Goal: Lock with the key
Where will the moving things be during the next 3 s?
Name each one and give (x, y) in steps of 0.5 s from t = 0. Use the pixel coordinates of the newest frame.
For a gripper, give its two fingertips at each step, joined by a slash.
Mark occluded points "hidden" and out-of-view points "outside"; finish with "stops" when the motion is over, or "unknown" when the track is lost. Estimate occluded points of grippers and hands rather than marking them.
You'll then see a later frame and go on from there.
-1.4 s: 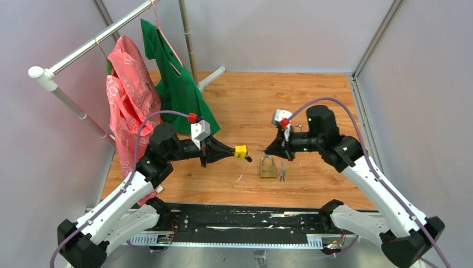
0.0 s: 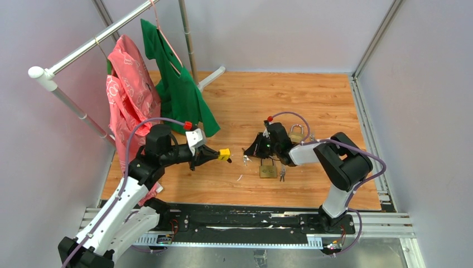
robot's left gripper: (217, 154)/(217, 155) (217, 153)/(217, 154) (214, 159)/(214, 160) (214, 162)/(214, 163) (212, 147)/(217, 171) (192, 138)/(211, 145) (177, 146)/(196, 143)
robot's right gripper: (245, 153)/(245, 153) (243, 142)/(252, 145) (233, 148)/(238, 131) (221, 169)/(221, 151) (222, 161)/(222, 159) (229, 158)/(231, 158) (235, 140)/(248, 140)

